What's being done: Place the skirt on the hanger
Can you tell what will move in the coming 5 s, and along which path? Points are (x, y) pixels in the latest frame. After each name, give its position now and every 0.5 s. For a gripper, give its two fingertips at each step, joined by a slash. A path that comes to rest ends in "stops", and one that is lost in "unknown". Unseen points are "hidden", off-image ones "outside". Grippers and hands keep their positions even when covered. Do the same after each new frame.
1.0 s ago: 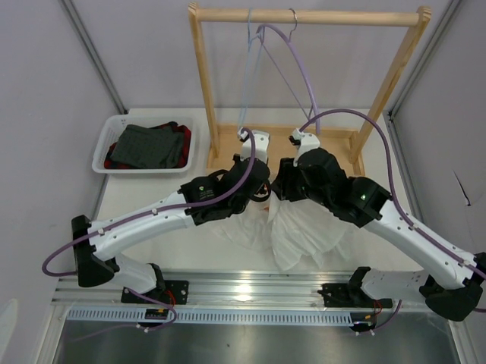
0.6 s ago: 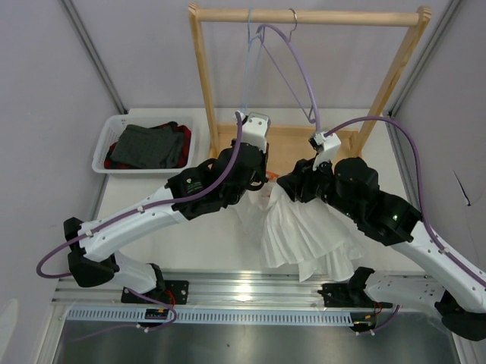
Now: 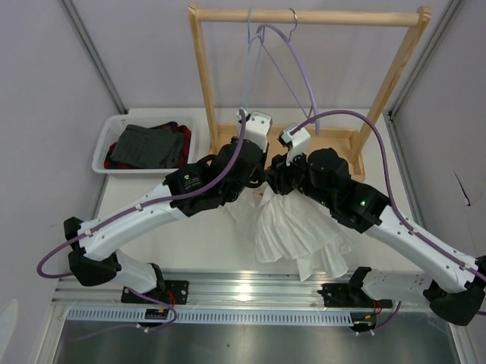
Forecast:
white ruffled skirt: (289, 226) (285, 219) (281, 214) (281, 217) (299, 220) (318, 218) (331, 222) (338, 219) (349, 187) (365, 131) (367, 106)
orange plastic hanger: (263, 191) (272, 177) (273, 174) (274, 172) (292, 168) (315, 162) (327, 163) (337, 159) (358, 126) (387, 71) (395, 44)
robot's left gripper: (262, 155)/(262, 155) (264, 148)/(264, 148) (265, 142)/(265, 142) (264, 146)/(264, 146) (263, 132)/(282, 139) (254, 125)/(274, 133) (247, 123)/(267, 131) (247, 123)/(267, 131) (244, 126)/(264, 134) (234, 132)/(253, 140) (230, 133)/(249, 141)
robot's right gripper: (261, 173)/(268, 168) (276, 176)/(292, 167) (274, 177)/(282, 171) (275, 179)/(278, 177) (297, 194)/(301, 192) (325, 182)/(329, 181) (335, 184)/(340, 183) (344, 186)/(348, 186) (356, 147)/(361, 147) (386, 94)/(391, 95) (397, 66)/(401, 67)

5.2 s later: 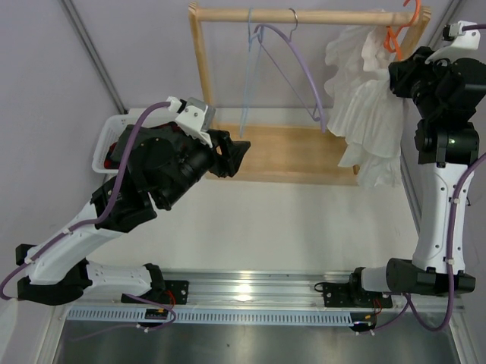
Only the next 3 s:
orange plastic hanger: (396, 39) (389, 43) (386, 49) stops
robot's left gripper: (230, 133)/(249, 141) (230, 134)/(249, 142) (231, 135)/(250, 144) (233, 139)/(251, 148) (229, 140)/(248, 149) (217, 145)/(236, 152) (217, 173)/(235, 178)
robot's right gripper: (394, 64)/(398, 64) (386, 67)/(391, 68) (383, 73)/(388, 74) (382, 81)/(407, 86) (387, 89)/(417, 100) (301, 161)/(327, 160) (299, 193)/(326, 193)

